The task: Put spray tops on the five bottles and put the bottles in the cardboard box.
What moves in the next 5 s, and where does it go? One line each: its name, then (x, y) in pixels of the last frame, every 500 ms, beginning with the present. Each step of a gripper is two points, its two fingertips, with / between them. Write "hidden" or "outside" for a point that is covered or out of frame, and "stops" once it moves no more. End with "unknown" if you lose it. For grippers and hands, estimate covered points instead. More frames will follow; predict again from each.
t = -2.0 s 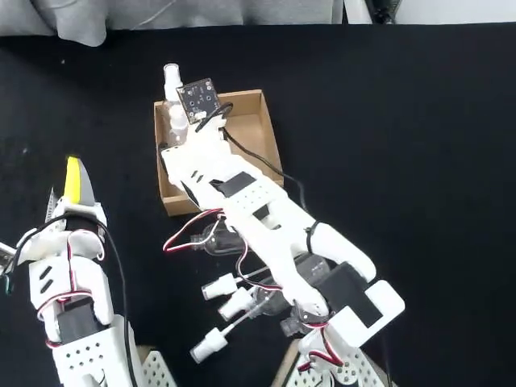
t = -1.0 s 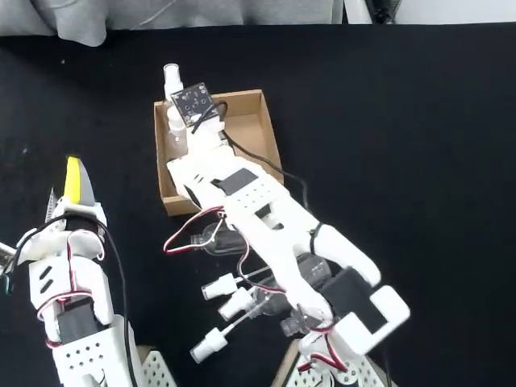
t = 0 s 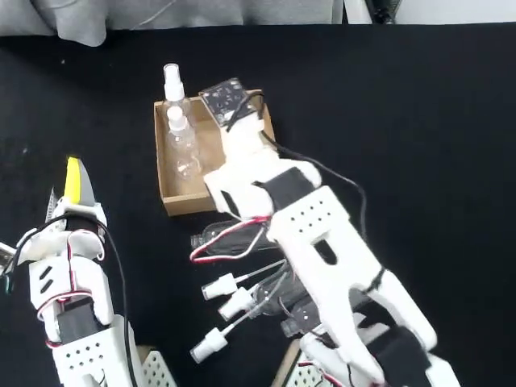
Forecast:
clear plastic bottle: (289, 286) (289, 286) (289, 286) (289, 286) (288, 287) (287, 287) (284, 284) (279, 278) (274, 272) (288, 250) (302, 228)
white spray top with tube: (237, 280) (237, 280) (237, 280) (237, 280) hidden hidden hidden hidden (231, 268) stops
white spray top with tube: (252, 290) (252, 290) (252, 290) (252, 290) (251, 290) (250, 290) (249, 289) (246, 286) (244, 283) (235, 285) (225, 286)
white spray top with tube: (227, 330) (227, 330) (227, 330) (227, 330) (227, 330) (227, 330) (222, 326) (212, 320) (203, 314) (219, 305) (235, 297)
right gripper: (216, 168)/(244, 151) (223, 192)/(248, 172) (227, 219)/(249, 196) (248, 270)/(261, 240) (263, 285)/(267, 254) (278, 300)/(272, 267) (281, 302)/(274, 269) (276, 294)/(273, 263) (272, 286)/(272, 257) (282, 262)/(290, 237) (293, 238)/(307, 216)

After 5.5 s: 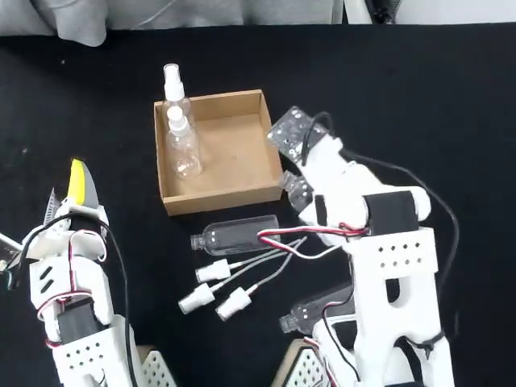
clear plastic bottle: (315, 206) (320, 200) (324, 193) (324, 193) (323, 193) (323, 192) (323, 192) (323, 192) (322, 197) (327, 203) (331, 205)
left gripper: (77, 160)/(79, 163) (81, 160)/(83, 163) (85, 160)/(86, 164) (97, 166)/(99, 170) (119, 185)/(120, 188) (137, 204)/(137, 208) (157, 212)/(154, 218) (177, 220)/(171, 228) (187, 221)/(179, 242) (199, 230)/(186, 260) (231, 250)/(206, 279)
right gripper: (303, 214)/(325, 195) (306, 207)/(330, 190) (310, 199)/(336, 186) (309, 198)/(337, 187) (309, 197)/(336, 187) (309, 197)/(336, 186) (309, 197)/(336, 186) (309, 197)/(336, 186) (307, 201)/(335, 191) (313, 206)/(340, 198) (318, 207)/(344, 200)

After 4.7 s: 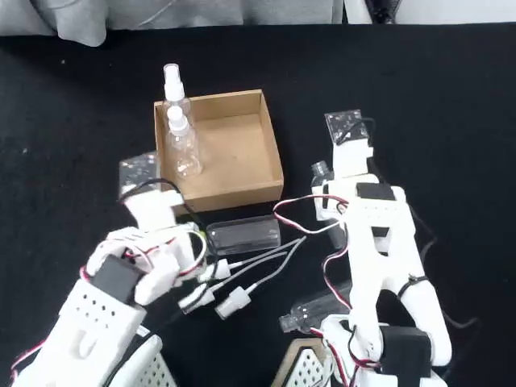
clear plastic bottle: (237, 235) (237, 235) (237, 235) (237, 235) (237, 235) (234, 226) stops
white spray top with tube: (232, 265) (232, 265) (232, 265) (231, 265) (231, 264) (229, 260) (231, 270) (233, 279) (236, 286) (240, 297) (241, 300)
white spray top with tube: (215, 288) (215, 288) (215, 288) (215, 288) (215, 288) (216, 290) (218, 294) (220, 300) (225, 310) (230, 318) (231, 319)
white spray top with tube: (251, 289) (251, 289) (251, 289) (251, 289) (251, 289) (251, 289) (251, 289) (253, 291) (260, 297) (268, 306) (270, 308)
left gripper: (207, 237)/(191, 268) (240, 252)/(211, 281) (242, 244)/(209, 278) (240, 245)/(207, 278) (239, 246)/(205, 278) (224, 235)/(193, 270) (216, 237)/(183, 269) (217, 241)/(184, 271) (231, 247)/(201, 278) (237, 251)/(207, 281) (242, 261)/(208, 283)

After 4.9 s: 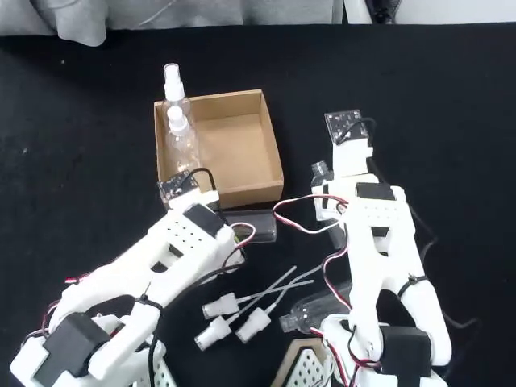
white spray top with tube: (241, 300) (241, 300) (241, 299) (235, 291) (229, 282) (220, 267) (218, 264) (219, 263) (220, 263) (221, 264) (224, 266)
white spray top with tube: (231, 319) (231, 319) (231, 319) (219, 315) (208, 310) (191, 288) (187, 282) (187, 282) (187, 282) (188, 283) (191, 285)
left gripper: (240, 254)/(208, 278) (250, 289)/(208, 305) (252, 294)/(202, 305) (233, 303)/(187, 306) (215, 313)/(172, 306) (191, 287)/(148, 279) (175, 268)/(130, 262) (174, 266)/(134, 272) (176, 268)/(142, 287) (179, 269)/(149, 298) (183, 272)/(153, 301)

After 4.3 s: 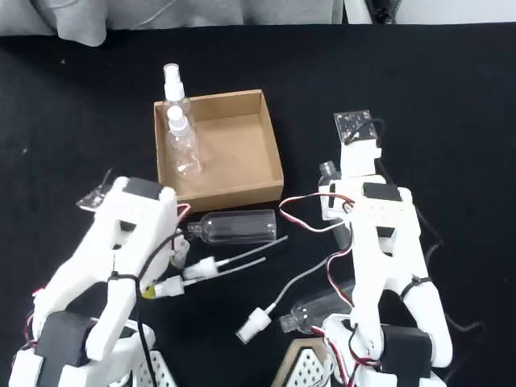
white spray top with tube: (220, 263) (223, 265) (225, 267) (227, 271) (228, 280) (229, 289) (210, 298) (205, 301) (207, 305) stops
white spray top with tube: (187, 282) (190, 284) (193, 286) (195, 288) (197, 286) (198, 285) (193, 293) (189, 293) (165, 280) (164, 246) (162, 220)
left gripper: (177, 268)/(148, 297) (182, 271)/(152, 300) (186, 273)/(156, 302) (189, 274)/(159, 304) (188, 272)/(161, 300) (187, 270)/(163, 296) (190, 269)/(171, 282) (187, 270)/(171, 280) (161, 260)/(144, 272) (152, 214)/(145, 230) (149, 185)/(144, 200)

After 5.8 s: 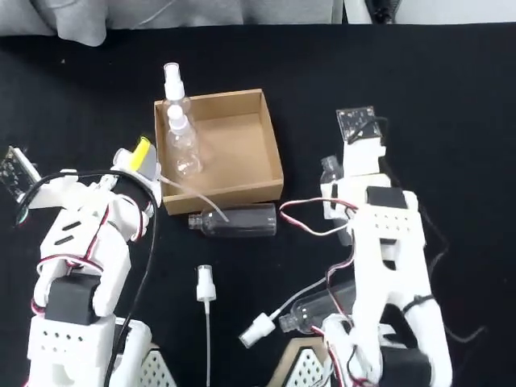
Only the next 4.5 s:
clear plastic bottle: (342, 200) (345, 190) (346, 187) (338, 188) (325, 191) (311, 196) (298, 202) (285, 210) (278, 214) (271, 219)
white spray top with tube: (160, 178) (162, 178) (154, 176) (146, 181) (143, 186) (138, 185) (129, 183) (129, 182) (128, 179) (127, 176)
left gripper: (146, 139)/(142, 153) (146, 139)/(142, 153) (134, 138)/(132, 153) (125, 145)/(123, 159) (121, 151)/(119, 164) (113, 152)/(112, 165) (101, 152)/(101, 164) (100, 151)/(100, 164) (98, 148)/(98, 161) (97, 146)/(97, 159)
right gripper: (327, 202)/(355, 195) (330, 192)/(358, 185) (331, 189)/(361, 183) (321, 190)/(352, 183) (306, 195)/(339, 184) (292, 202)/(326, 187) (280, 210)/(314, 192) (268, 219)/(300, 197) (262, 224)/(293, 199) (256, 230)/(286, 202)

